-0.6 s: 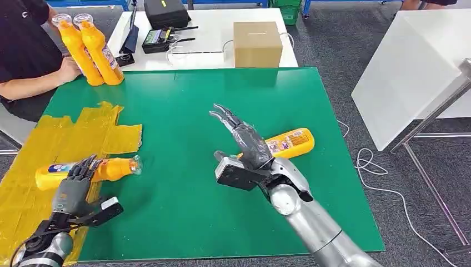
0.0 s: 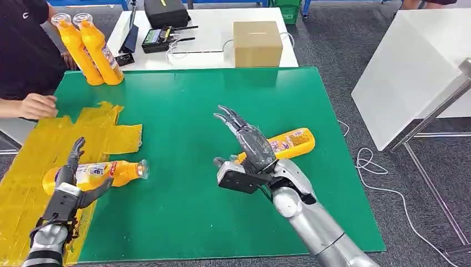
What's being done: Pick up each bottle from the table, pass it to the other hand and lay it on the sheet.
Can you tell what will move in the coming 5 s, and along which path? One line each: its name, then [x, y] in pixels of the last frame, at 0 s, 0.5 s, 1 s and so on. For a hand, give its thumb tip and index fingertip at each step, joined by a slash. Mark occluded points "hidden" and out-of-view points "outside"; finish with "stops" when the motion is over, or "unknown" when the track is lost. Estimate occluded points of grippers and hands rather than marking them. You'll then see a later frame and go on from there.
orange juice bottle: [93, 176] [87, 178] [67, 168] [10, 114] [33, 89] [56, 64] [65, 54] stops
orange juice bottle: [275, 149] [275, 149] [275, 149] [275, 149] [275, 150] [274, 151] [275, 155] [277, 157] [261, 148] [234, 133] [206, 118]
left robot hand: [112, 179]/[82, 139] [63, 176]/[59, 131] [23, 173]/[40, 124] [20, 170]/[40, 119] [23, 165]/[43, 115] [25, 160]/[47, 110] [27, 157]/[49, 108] [29, 155]/[51, 107] [49, 160]/[65, 112] [82, 168]/[88, 121] [116, 176]/[111, 130]
right robot hand: [216, 160]/[214, 114] [250, 156]/[248, 116] [279, 152]/[278, 117] [286, 147]/[284, 116] [286, 152]/[282, 124] [286, 157]/[280, 131] [290, 163]/[285, 138] [295, 166]/[292, 142] [281, 163]/[279, 135] [255, 156]/[255, 123] [228, 150]/[230, 110]
human hand: [56, 99]/[58, 111] [49, 131]/[47, 145] [36, 147]/[32, 163] [13, 106]/[10, 123] [28, 83]/[31, 98] [43, 61]/[52, 72] [57, 59]/[68, 67] [63, 63]/[74, 70] stops

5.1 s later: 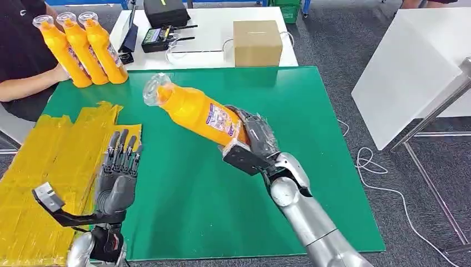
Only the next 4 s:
orange juice bottle: [200, 115] [165, 132] [123, 164] [109, 178] [107, 180] [109, 177] [112, 174] [110, 173] [63, 198]
left robot hand: [122, 178]/[116, 132] [136, 179]/[120, 138] [138, 182]/[118, 135] [136, 185]/[116, 148] [135, 186]/[114, 157] [137, 184]/[115, 155] [141, 181]/[116, 150] [146, 178]/[112, 150] [87, 204]/[82, 176]
right robot hand: [223, 148]/[225, 108] [197, 161]/[193, 122] [162, 189]/[154, 150] [148, 201]/[139, 161] [147, 203]/[137, 162] [157, 202]/[150, 160] [170, 201]/[166, 156] [177, 193]/[177, 150] [241, 162]/[236, 116]

